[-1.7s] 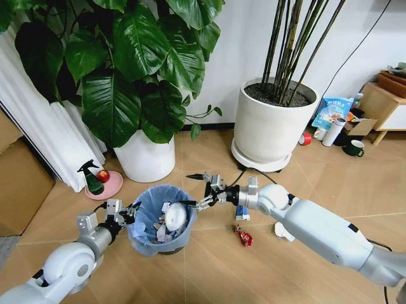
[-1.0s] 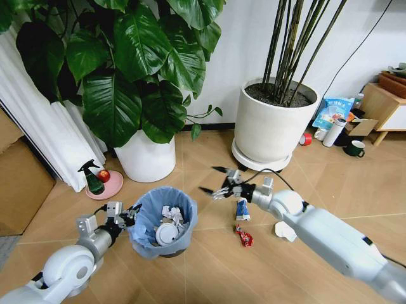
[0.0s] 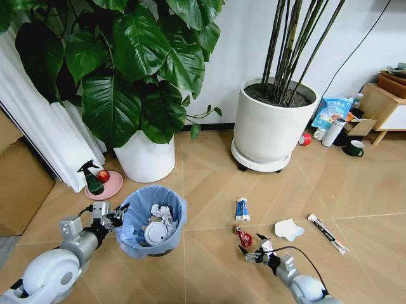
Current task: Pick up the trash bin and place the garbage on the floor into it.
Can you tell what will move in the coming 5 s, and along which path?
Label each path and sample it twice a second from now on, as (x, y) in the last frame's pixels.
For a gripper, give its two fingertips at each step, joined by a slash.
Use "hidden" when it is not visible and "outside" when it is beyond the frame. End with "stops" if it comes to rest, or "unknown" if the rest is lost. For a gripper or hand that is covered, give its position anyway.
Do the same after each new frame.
trash bin with blue liner: (152, 222) (151, 221) (150, 220) (149, 219) (150, 222) (154, 223) (159, 220) (161, 216) (162, 213) (160, 214) (157, 214)
white round lid: (155, 233) (154, 232) (153, 231) (153, 231) (154, 234) (158, 235) (164, 231) (167, 228) (168, 225) (165, 226) (162, 226)
crushed red can: (244, 236) (243, 236) (241, 236) (244, 230) (229, 204) (193, 187) (151, 193) (161, 206) (169, 215) (166, 212) (163, 212)
robot's left gripper: (126, 205)/(126, 205) (125, 204)/(125, 204) (124, 203)/(124, 203) (124, 203)/(124, 203) (124, 205)/(124, 205) (128, 206)/(129, 206) (136, 201)/(136, 201) (138, 196)/(138, 196) (139, 196)/(139, 196) (133, 198)/(134, 198) (132, 197)/(132, 197)
robot's right gripper: (254, 235)/(239, 246) (245, 228)/(231, 238) (237, 228)/(230, 232) (236, 227)/(235, 228) (236, 190)/(236, 190) (178, 173)/(178, 174) (141, 191)/(140, 194) (162, 180)/(158, 195) (159, 176)/(155, 198) (200, 165)/(186, 176) (250, 197)/(231, 197)

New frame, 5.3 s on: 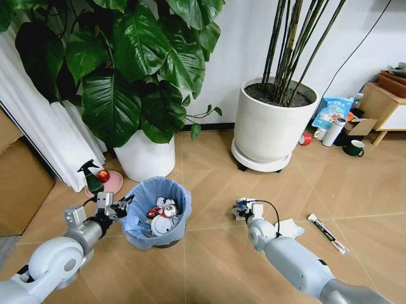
trash bin with blue liner: (156, 213) (155, 212) (154, 212) (154, 213) (156, 213) (157, 212) (155, 211) (153, 211) (151, 211) (149, 210) (148, 210)
blue and white carton: (242, 210) (242, 210) (242, 210) (239, 200) (201, 182) (166, 193) (154, 209) (150, 216) (145, 222) (142, 225) (141, 224)
robot's left gripper: (131, 197)/(131, 197) (130, 196)/(130, 196) (129, 197)/(129, 197) (128, 197)/(128, 197) (131, 199)/(131, 199) (132, 195)/(132, 195) (131, 193)/(132, 193) (130, 194)/(130, 194) (125, 194)/(126, 194) (123, 195)/(123, 195) (121, 194)/(121, 194)
robot's right gripper: (252, 206)/(234, 206) (243, 205)/(233, 206) (242, 207)/(241, 207) (243, 204)/(243, 204) (200, 171)/(200, 171) (160, 188)/(160, 189) (167, 176)/(164, 189) (231, 166)/(216, 174) (285, 208)/(266, 210) (293, 229)/(275, 231) (283, 230)/(272, 231)

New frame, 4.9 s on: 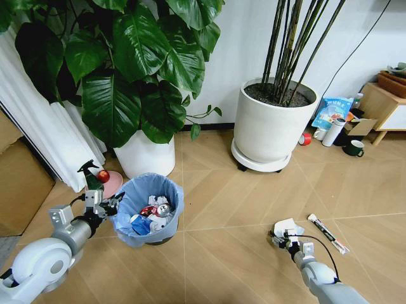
trash bin with blue liner: (148, 210) (149, 210) (149, 211) (151, 213) (158, 206) (161, 202) (161, 200) (162, 200) (160, 203) (156, 207) (151, 208)
white round lid: (156, 222) (157, 223) (157, 224) (159, 227) (168, 219) (170, 216) (170, 214) (171, 213) (170, 214) hidden hidden
crushed red can: (155, 210) (156, 211) (156, 212) (157, 215) (167, 206) (169, 203) (169, 202) (170, 201) (169, 202) hidden hidden
blue and white carton: (141, 224) (141, 225) (142, 225) (143, 227) (153, 219) (155, 215) (155, 213) (156, 213) (153, 216) (148, 221) (142, 223)
white face mask: (289, 230) (275, 212) (261, 194) (211, 158) (173, 176) (170, 179) (179, 177) (180, 183) (172, 199) (166, 208) (160, 212)
robot's left gripper: (121, 194)/(121, 194) (121, 193)/(121, 193) (122, 194)/(122, 194) (125, 196)/(125, 196) (137, 188)/(137, 188) (138, 185)/(138, 185) (137, 183)/(137, 183) (139, 183)/(139, 183) (138, 183)/(138, 183) (130, 190)/(130, 190) (123, 192)/(123, 192)
robot's right gripper: (284, 230)/(271, 232) (280, 230)/(277, 231) (274, 215)/(274, 215) (206, 164)/(206, 164) (165, 184)/(165, 184) (171, 184)/(169, 189) (177, 178)/(173, 197) (185, 178)/(180, 201) (193, 173)/(188, 195) (265, 182)/(252, 195) (312, 203)/(296, 211)

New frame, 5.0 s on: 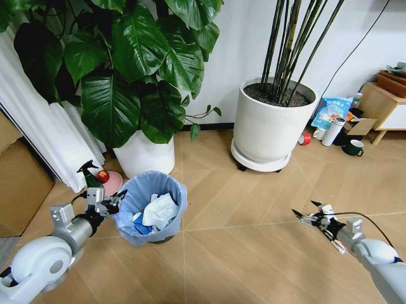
trash bin with blue liner: (151, 208) (148, 207) (147, 206) (146, 205) (146, 205) (146, 205) (148, 212) (148, 214) (147, 212) (145, 209) (140, 211)
blue and white carton: (142, 223) (139, 222) (138, 221) (138, 220) (137, 220) (137, 220) (139, 227) (140, 229) (138, 227) (137, 224) (133, 226)
white face mask: (160, 212) (157, 211) (157, 210) (156, 208) (155, 208) (155, 208) (158, 215) (158, 217) (156, 215) (154, 212) (148, 213)
long black and white wrapper: (328, 234) (328, 234) (328, 234) (328, 234) (327, 234) (329, 232) (254, 175) (183, 157) (170, 171) (156, 186) (145, 194)
robot's left gripper: (123, 192)/(123, 192) (121, 190)/(121, 190) (119, 190)/(119, 190) (119, 189)/(119, 189) (118, 189)/(118, 189) (118, 189)/(118, 189) (121, 195)/(121, 195) (122, 197)/(122, 197) (121, 194)/(121, 194) (119, 192)/(119, 192) (111, 197)/(111, 197)
robot's right gripper: (312, 203)/(296, 211) (338, 227)/(320, 231) (341, 231)/(322, 234) (345, 240)/(327, 241) (339, 242)/(332, 242) (337, 243)/(337, 243) (269, 178)/(269, 178) (166, 168)/(165, 168) (150, 181)/(149, 184) (172, 173)/(167, 188) (252, 163)/(238, 172)

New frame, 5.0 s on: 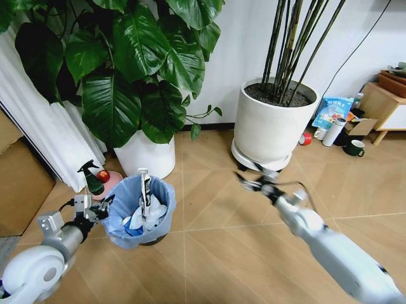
trash bin with blue liner: (140, 211) (129, 214) (114, 210) (111, 208) stops
blue and white carton: (133, 226) (124, 229) (109, 225) (107, 223) stops
white face mask: (148, 213) (139, 216) (124, 212) (122, 209) stops
long black and white wrapper: (145, 194) (135, 198) (120, 193) (116, 190) stops
robot's left gripper: (111, 197)/(111, 197) (101, 202)/(101, 202) (85, 198)/(85, 198) (79, 196)/(79, 196) stops
robot's right gripper: (252, 163)/(238, 172) (327, 196)/(306, 198) (353, 207)/(329, 208) (347, 213)/(324, 212) (348, 213)/(326, 213) (347, 215)/(325, 214) (348, 215)/(326, 215) (350, 216)/(327, 216) (351, 218)/(328, 218) stops

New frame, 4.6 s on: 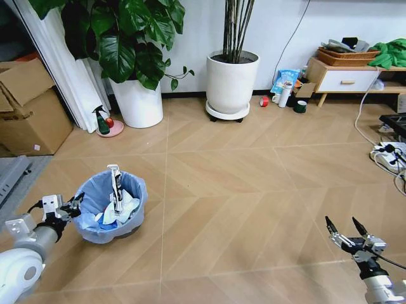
trash bin with blue liner: (110, 206) (111, 206) (112, 206) (112, 206) (112, 207) (110, 211) (104, 217) (98, 222) (95, 225) stops
white face mask: (122, 208) (122, 207) (123, 207) (123, 207) (123, 208) (121, 211) (115, 215) (109, 219) (105, 221) stops
long black and white wrapper: (116, 189) (117, 189) (118, 189) (118, 188) (118, 190) (114, 193) (107, 198) (100, 203) (95, 206) stops
robot's left gripper: (80, 195)/(80, 195) (82, 194)/(82, 194) (82, 194)/(82, 194) (82, 195)/(82, 195) (82, 195)/(83, 195) (79, 200)/(79, 200) (65, 214)/(65, 214) (60, 217)/(71, 213) (43, 196)/(70, 188) (71, 187)/(97, 183) (80, 193)/(105, 189)
robot's right gripper: (351, 218)/(329, 218) (351, 219)/(328, 220) (351, 219)/(329, 219) (352, 219)/(329, 219) (352, 218)/(329, 219) (354, 219)/(331, 220) (349, 209)/(326, 213) (344, 210)/(321, 214) (335, 199)/(313, 202) (271, 159)/(254, 160) (242, 152)/(226, 153)

